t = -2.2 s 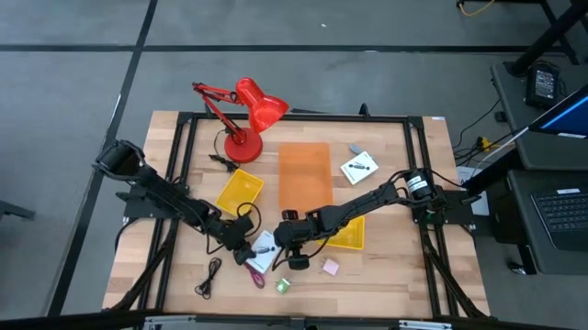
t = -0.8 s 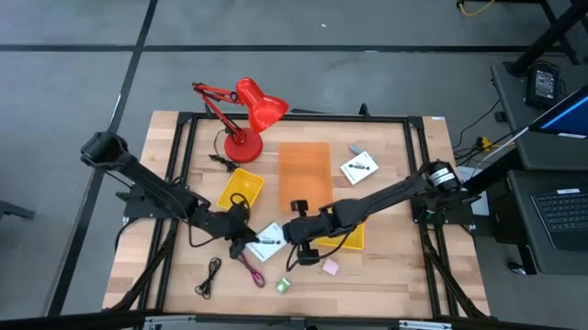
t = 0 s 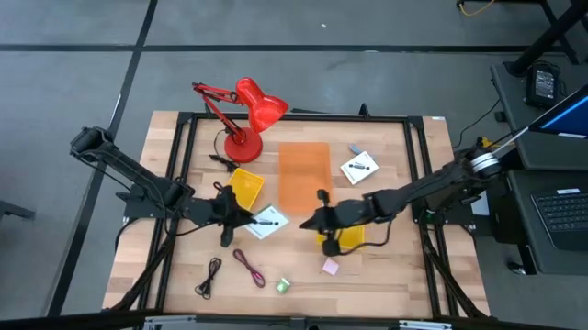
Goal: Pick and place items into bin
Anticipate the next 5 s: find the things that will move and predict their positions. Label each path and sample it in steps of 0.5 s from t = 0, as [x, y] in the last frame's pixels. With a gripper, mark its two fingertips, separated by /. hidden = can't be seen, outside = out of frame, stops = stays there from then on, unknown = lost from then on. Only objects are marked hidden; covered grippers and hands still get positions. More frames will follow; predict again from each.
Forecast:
white box: [266, 222] [280, 194] [295, 185] [300, 181] [305, 177] [311, 173] [307, 176] [303, 178] stops
robot's left gripper: [256, 217]/[256, 219] [268, 194]/[269, 196] [283, 187]/[284, 189] [294, 174]/[296, 175] [296, 172]/[298, 173] [302, 175]/[304, 176] [300, 176]/[302, 177] [299, 175]/[303, 177] [298, 167]/[303, 171] [300, 168]/[304, 174] [291, 199]/[292, 205]
robot's right gripper: [301, 227]/[301, 227] [317, 218]/[317, 218] [323, 213]/[323, 213] [338, 212]/[338, 212] stops

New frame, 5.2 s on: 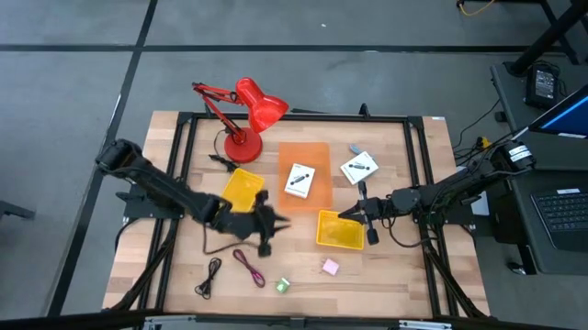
robot's left gripper: [290, 222]/[290, 227] [270, 268]/[270, 269] [264, 275]/[264, 275] [258, 277]/[258, 277] [247, 265]/[247, 265] [246, 258]/[245, 263] [247, 261]/[245, 268] [246, 260]/[243, 267] [244, 263]/[244, 264] [244, 258]/[244, 259] [253, 262]/[253, 262]

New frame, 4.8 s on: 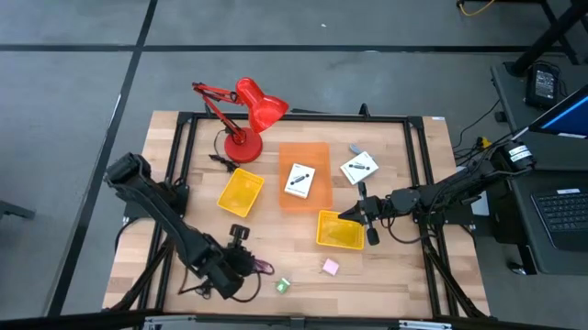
pink coiled cable: [254, 264] [259, 262] [264, 257] [266, 250] [268, 239] [266, 218] [260, 197] [256, 186] [244, 188] stops
robot's left gripper: [249, 258]/[249, 258] [258, 257]/[257, 258] [262, 258]/[262, 258] [263, 251]/[263, 252] [266, 232]/[266, 232] [265, 220]/[265, 220] [264, 196]/[264, 196] [259, 189]/[259, 190] [238, 195]/[239, 196] stops

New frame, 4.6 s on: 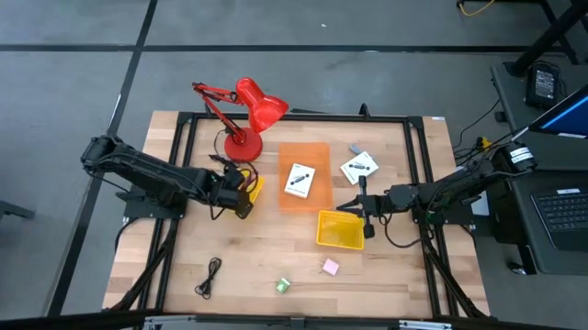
robot's left gripper: [239, 194]/[239, 194] [239, 194]/[239, 194] [238, 196]/[238, 196] [236, 195]/[236, 196] [235, 193]/[237, 196] [245, 184]/[247, 188] [265, 197]/[265, 199] [279, 234]/[279, 234] [273, 244]/[273, 244] [274, 244]/[274, 244] [270, 238]/[270, 238]
robot's right gripper: [336, 209]/[336, 209] [336, 209]/[336, 209] [337, 209]/[337, 209] [337, 209]/[337, 209] [337, 209]/[337, 209] [337, 209]/[337, 209] [337, 210]/[337, 210] [336, 209]/[336, 209] [337, 211]/[337, 211] [335, 229]/[335, 229] [343, 263]/[343, 263]

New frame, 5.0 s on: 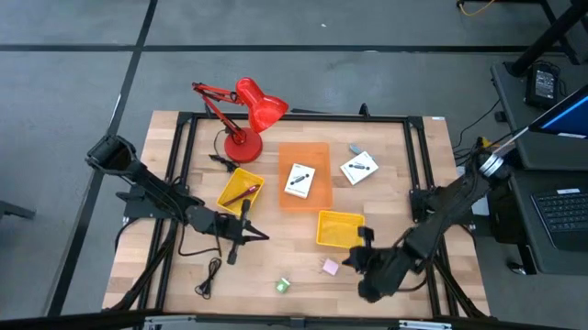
pink charger block: [331, 267] [331, 267] [331, 267] hidden hidden hidden hidden hidden hidden hidden [337, 255]
robot's right gripper: [343, 263]/[343, 263] [338, 287]/[338, 287] [338, 291]/[341, 281] [330, 287]/[335, 270] [327, 279]/[333, 264] [326, 278]/[333, 262] [324, 274]/[332, 260] [324, 275]/[331, 261] [326, 270]/[330, 262] [328, 274]/[332, 265] [332, 263]/[335, 253]

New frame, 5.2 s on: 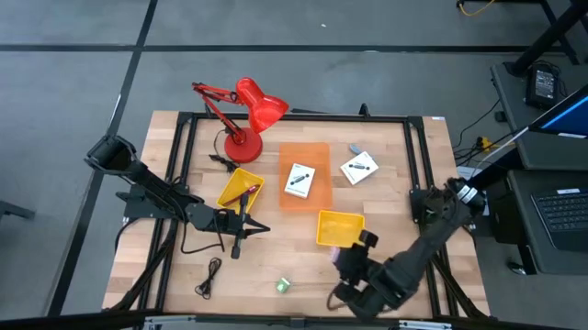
pink charger block: [337, 255] [340, 257] [338, 251] [336, 247] [344, 234] [354, 233] hidden hidden hidden hidden hidden
robot's right gripper: [337, 260]/[341, 251] [341, 265]/[346, 256] [337, 256]/[343, 246] [335, 252]/[341, 243] [340, 239]/[347, 232] [354, 236]/[362, 230] [345, 240]/[351, 232] [339, 240]/[341, 231] [342, 235]/[344, 226] stops

